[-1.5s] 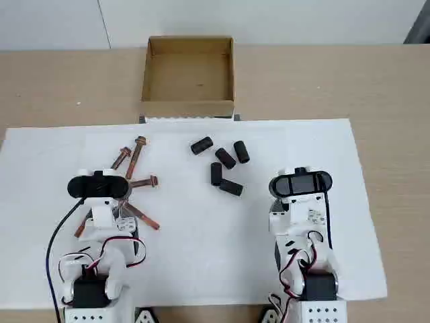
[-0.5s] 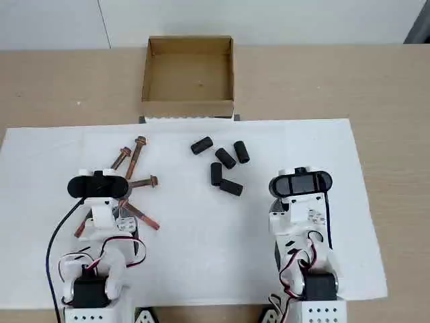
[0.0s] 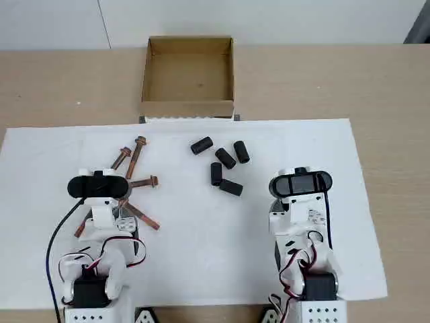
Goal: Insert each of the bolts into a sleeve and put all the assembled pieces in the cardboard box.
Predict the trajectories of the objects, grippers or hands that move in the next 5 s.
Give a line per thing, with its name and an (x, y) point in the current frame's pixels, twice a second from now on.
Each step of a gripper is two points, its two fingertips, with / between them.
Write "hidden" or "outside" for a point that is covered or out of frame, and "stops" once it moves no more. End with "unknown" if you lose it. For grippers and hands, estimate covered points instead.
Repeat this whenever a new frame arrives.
left gripper: (112, 197)/(120, 198) (112, 194)/(120, 194) (113, 190)/(121, 191) (104, 181)/(113, 182) (100, 175)/(109, 177) (99, 172)/(108, 173) (99, 171)/(109, 173) (89, 170)/(100, 171) (91, 171)/(103, 172) (92, 172)/(107, 173) (93, 172)/(107, 174)
right gripper: (279, 193)/(288, 192) (279, 193)/(288, 192) (279, 193)/(288, 192) (279, 193)/(288, 192) (279, 193)/(288, 192) (279, 193)/(287, 191) (275, 189)/(284, 187) (267, 177)/(283, 175) (250, 163)/(268, 159) (232, 149)/(253, 143) (231, 152)/(250, 147)

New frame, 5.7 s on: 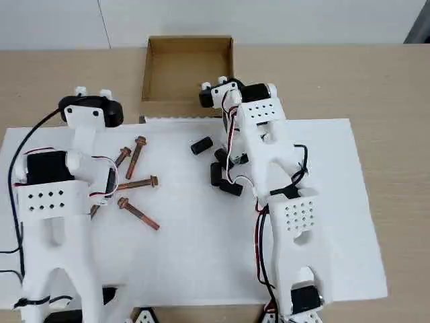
rusty bolt: (135, 157) (135, 157) (135, 157) (135, 157) (135, 157) (135, 157) (137, 157) (141, 152) (145, 148) (147, 146) (143, 157)
black sleeve: (242, 153) hidden hidden (285, 185) (285, 185) (285, 185) (285, 185) (287, 182) (289, 180) (292, 179) (294, 190)
left gripper: (96, 178)/(111, 178) (96, 172)/(111, 173) (101, 150)/(117, 152) (125, 146)/(142, 149) (128, 148)/(146, 151) (126, 151)/(143, 154) (133, 150)/(144, 152) (137, 144)/(148, 146) (141, 139)/(152, 141) (144, 134)/(155, 136) (140, 143)/(153, 145)
right gripper: (236, 155)/(248, 151) (243, 138)/(256, 135) (270, 164)/(284, 162) (278, 184)/(292, 181) (278, 185)/(292, 182) (278, 185)/(292, 182) (279, 185)/(292, 182) (281, 184)/(295, 181) (283, 183)/(297, 180) (286, 184)/(300, 181) (286, 189)/(302, 186)

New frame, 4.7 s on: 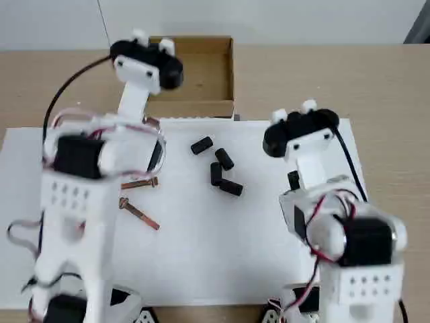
rusty bolt: (144, 147) (142, 164) (143, 172) (148, 172) (173, 167) (178, 170) (184, 173) (189, 176) (193, 181) (198, 189) (203, 194)
black sleeve: (295, 183) (294, 194) (269, 196) (228, 183) (199, 198) (198, 198) (202, 196) stops
left gripper: (142, 133)/(155, 135) (138, 149)/(152, 152) (135, 163)/(150, 161) (135, 166)/(149, 159) (158, 160)/(174, 154) (163, 162)/(179, 157) (171, 165)/(186, 160) (176, 167)/(192, 163) (180, 171)/(195, 167) (183, 179)/(199, 176) (180, 177)/(194, 175)
right gripper: (288, 188)/(302, 184) (285, 190)/(301, 188) (263, 196)/(278, 191) (221, 189)/(235, 180) (192, 204)/(206, 192) (191, 204)/(205, 192) (195, 201)/(209, 189) (198, 200)/(212, 188) (198, 201)/(212, 189) (196, 200)/(210, 188) (196, 198)/(210, 185)

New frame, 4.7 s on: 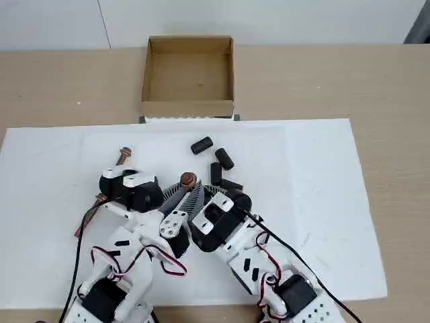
rusty bolt: (200, 193) (205, 194) (210, 196) (228, 192) (252, 181) (248, 139) (227, 71) (213, 68) hidden hidden hidden
black sleeve: (203, 196) (207, 196) (210, 195) (227, 191) (252, 179) (248, 138) (226, 69) (212, 66) hidden hidden hidden
left gripper: (185, 182)/(200, 180) (177, 173)/(189, 173) (169, 164)/(178, 166) (150, 166)/(158, 168) (130, 179)/(137, 180) (128, 183)/(136, 184) stops
right gripper: (195, 199)/(208, 186) (197, 197)/(211, 184) (199, 194)/(213, 181) (215, 189)/(230, 179) (240, 179)/(257, 173) (239, 139)/(255, 134) (220, 74)/(234, 70) (207, 71)/(220, 67) (204, 79)/(219, 74) (205, 79)/(222, 73) (209, 109)/(226, 100)

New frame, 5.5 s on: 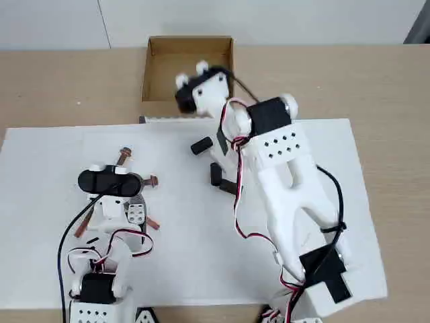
left gripper: (128, 183)/(136, 184) (128, 183)/(136, 184) (128, 183)/(136, 184) (128, 183)/(135, 184) (124, 182)/(132, 183) (105, 161)/(116, 161) (104, 145)/(118, 147) (111, 146)/(126, 149) (113, 151)/(127, 154) (115, 155)/(127, 160) (116, 150)/(127, 154)
right gripper: (216, 159)/(229, 145) (221, 185)/(233, 169) (227, 194)/(235, 178) (229, 191)/(235, 179) (237, 183)/(245, 170) (259, 195)/(268, 183) (265, 210)/(274, 197) (265, 215)/(274, 203) (265, 215)/(274, 203) (265, 215)/(273, 203) (267, 212)/(277, 200)

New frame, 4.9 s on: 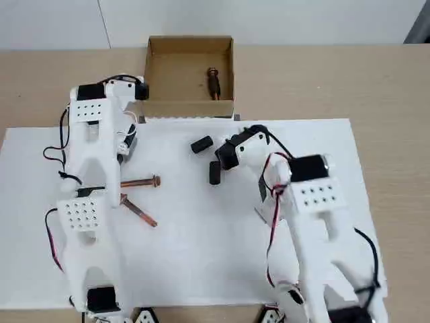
rusty bolt: (116, 164) (122, 145) (119, 138) (119, 158) (124, 175) (126, 178) (138, 177) (167, 168) (180, 174) (190, 178) (200, 188)
black sleeve: hidden (277, 203) (279, 180) (273, 167) (249, 162) (251, 174) (241, 189) (217, 194) (213, 195) (209, 196) (209, 198)
left gripper: (115, 155)/(126, 159) (120, 133)/(131, 137) (120, 123)/(132, 126) (117, 142)/(132, 140) (116, 165)/(131, 159) (117, 168)/(132, 162) (127, 168)/(142, 162) (150, 160)/(166, 152) (163, 165)/(180, 158) (175, 168)/(191, 161) (184, 177)/(200, 172)
right gripper: (266, 213)/(275, 201) (271, 209)/(284, 199) (271, 184)/(288, 178) (264, 170)/(281, 168) (241, 166)/(257, 162) (242, 172)/(259, 168) (233, 189)/(249, 182) (209, 199)/(224, 188) (205, 199)/(219, 187) (201, 201)/(215, 187) (201, 201)/(215, 188)

